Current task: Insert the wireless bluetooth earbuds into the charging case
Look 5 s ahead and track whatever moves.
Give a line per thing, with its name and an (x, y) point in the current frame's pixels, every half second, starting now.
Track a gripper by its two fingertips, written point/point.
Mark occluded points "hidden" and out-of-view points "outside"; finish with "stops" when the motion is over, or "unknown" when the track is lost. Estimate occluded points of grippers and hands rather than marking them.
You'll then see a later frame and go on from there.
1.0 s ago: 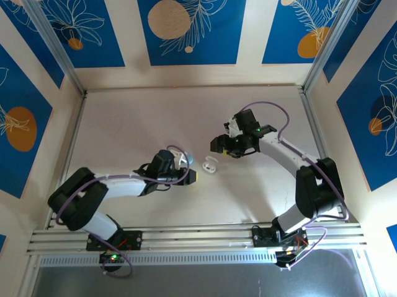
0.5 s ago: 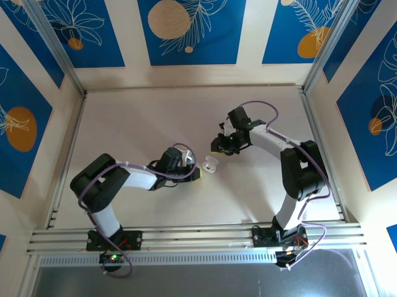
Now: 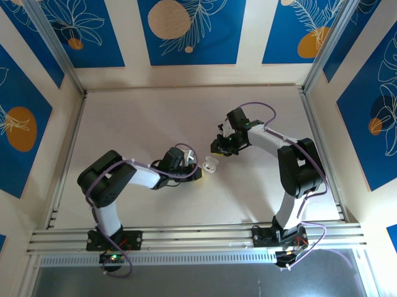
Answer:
robot's left gripper: (203, 173)/(203, 173) (206, 171)/(206, 171) (206, 171)/(206, 171) (206, 171)/(206, 171) (193, 169)/(195, 169) (165, 163)/(174, 162) (162, 164)/(171, 163) (156, 160)/(165, 158) (152, 157)/(163, 156) (145, 151)/(164, 150) (121, 142)/(142, 143)
robot's right gripper: (211, 153)/(214, 153) (209, 154)/(213, 154) (209, 157)/(212, 158) (209, 158)/(213, 160) (202, 159)/(220, 163) (200, 164)/(221, 169) (203, 163)/(219, 167) (202, 163)/(214, 165) (199, 162)/(211, 162) (198, 161)/(216, 160) (198, 159)/(220, 151)

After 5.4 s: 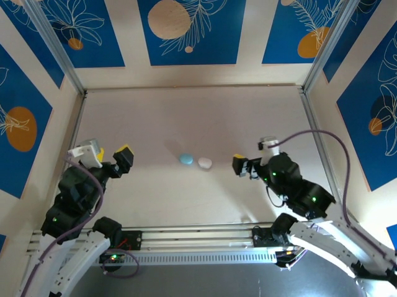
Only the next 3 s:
robot's left gripper: (104, 148)/(127, 145) (115, 146)/(139, 143) (110, 149)/(133, 147) (117, 145)/(138, 145) (121, 145)/(142, 147) (119, 139)/(140, 140) (119, 139)/(140, 141)
robot's right gripper: (236, 155)/(260, 150) (258, 149)/(280, 151) (269, 147)/(289, 153) (270, 146)/(289, 154) (249, 143)/(269, 142) (252, 135)/(272, 135) (251, 136)/(271, 136)

